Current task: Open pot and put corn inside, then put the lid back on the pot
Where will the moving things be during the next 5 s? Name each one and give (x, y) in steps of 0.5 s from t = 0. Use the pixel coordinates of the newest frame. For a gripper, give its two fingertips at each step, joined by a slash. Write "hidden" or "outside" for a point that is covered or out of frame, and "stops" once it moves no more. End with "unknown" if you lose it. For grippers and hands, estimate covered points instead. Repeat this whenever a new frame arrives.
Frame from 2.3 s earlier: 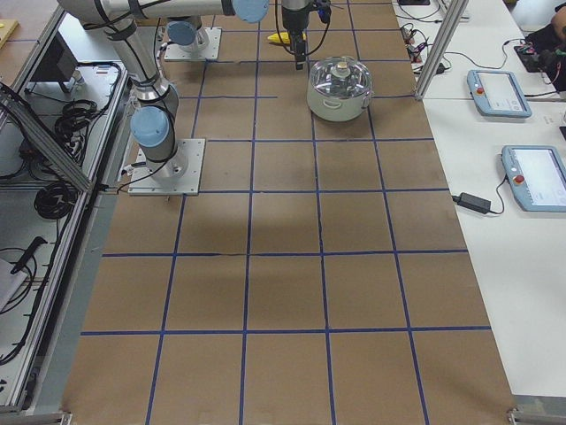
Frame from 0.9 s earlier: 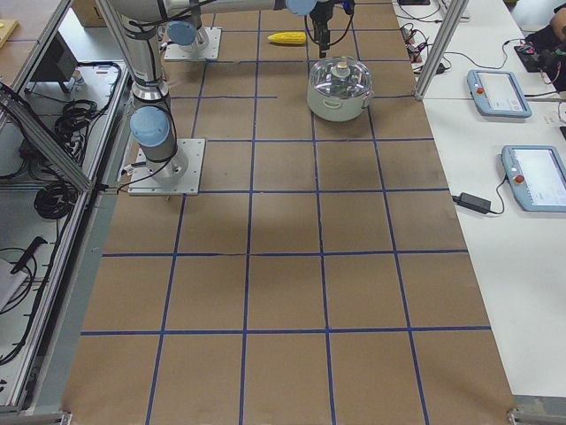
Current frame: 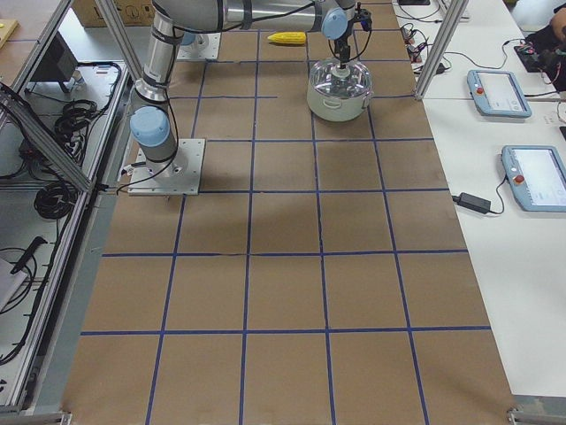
glass pot lid: (341, 76) (341, 76) (341, 76) (341, 76) (341, 76) (341, 76) (341, 76) (341, 75) (343, 65) (346, 56) (354, 76)
robot's left gripper: outside outside outside outside outside outside outside outside outside outside (297, 9)/(295, 18)
robot's right gripper: (337, 54)/(342, 68) (338, 57)/(342, 70) (336, 61)/(341, 73) (337, 64)/(340, 73) (338, 64)/(341, 73) (340, 61)/(345, 73) (342, 63)/(347, 75) (344, 66)/(346, 73) (344, 55)/(347, 63) (351, 44)/(356, 52) (359, 66)/(363, 77)

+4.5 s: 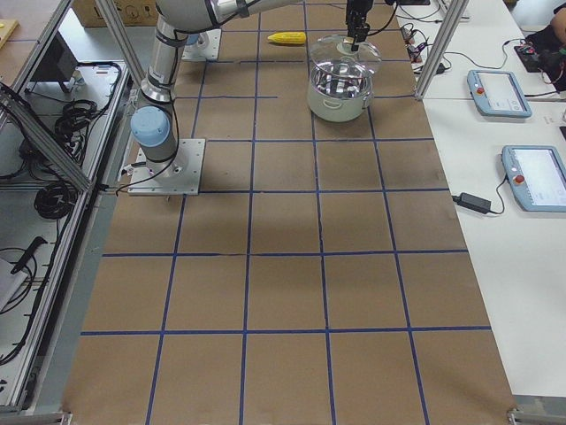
glass pot lid: (345, 55) (353, 74) (361, 94) (365, 101) (367, 103) (369, 105) (370, 105) (370, 105) (368, 102) (362, 88) (357, 73)
yellow corn cob: (287, 38) (287, 38) (287, 38) hidden hidden hidden hidden (341, 67) (340, 73) (340, 79) (340, 84)
robot's left gripper: outside (298, 7)/(296, 17) (293, 26)/(291, 36) (293, 32)/(291, 41) (297, 32)/(296, 37) (313, 32)/(313, 35) (336, 40)/(337, 44) (347, 67)/(348, 70) (344, 67)/(347, 75) (342, 32)/(343, 44) outside/(309, 5)
robot's right gripper: (350, 43)/(354, 51) (359, 64)/(363, 75) (366, 81)/(369, 93) (373, 85)/(376, 97) (376, 90)/(379, 101) (375, 91)/(379, 102) (375, 91)/(379, 102) (375, 91)/(379, 102) (375, 91)/(379, 102) (375, 89)/(378, 100) (366, 61)/(368, 71)

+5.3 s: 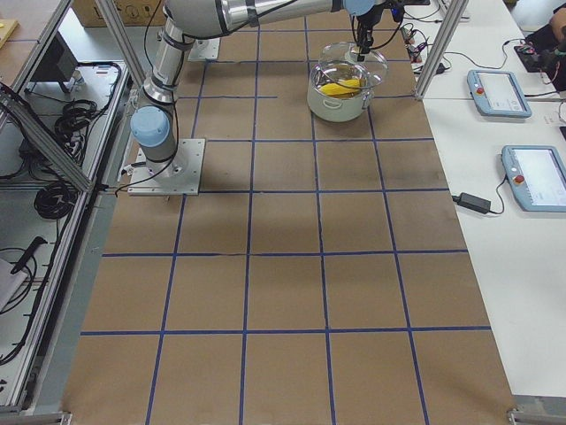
glass pot lid: (353, 64) (343, 64) (341, 67) (341, 71) (341, 74) stops
robot's right gripper: (358, 52)/(360, 60) (347, 50)/(349, 58) (344, 59)/(346, 67) (345, 61)/(346, 69) (346, 63)/(347, 71) (346, 66)/(347, 74) (343, 68)/(345, 76) (344, 68)/(345, 76) (352, 57)/(354, 72) (357, 52)/(361, 67) (355, 41)/(361, 58)

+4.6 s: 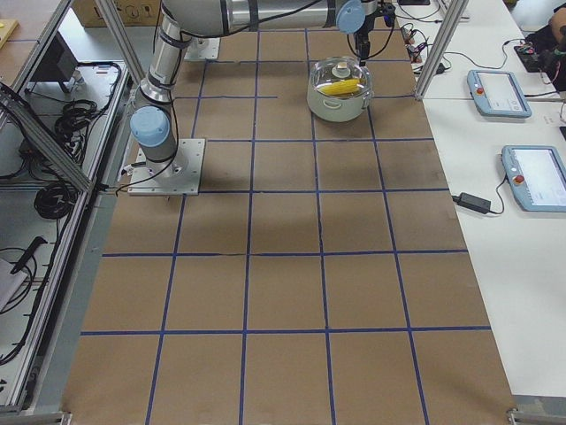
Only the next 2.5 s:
robot's right gripper: (358, 50)/(362, 66) (352, 40)/(359, 56) (322, 40)/(329, 57) (293, 49)/(298, 67) (302, 52)/(307, 69) (303, 50)/(307, 67)

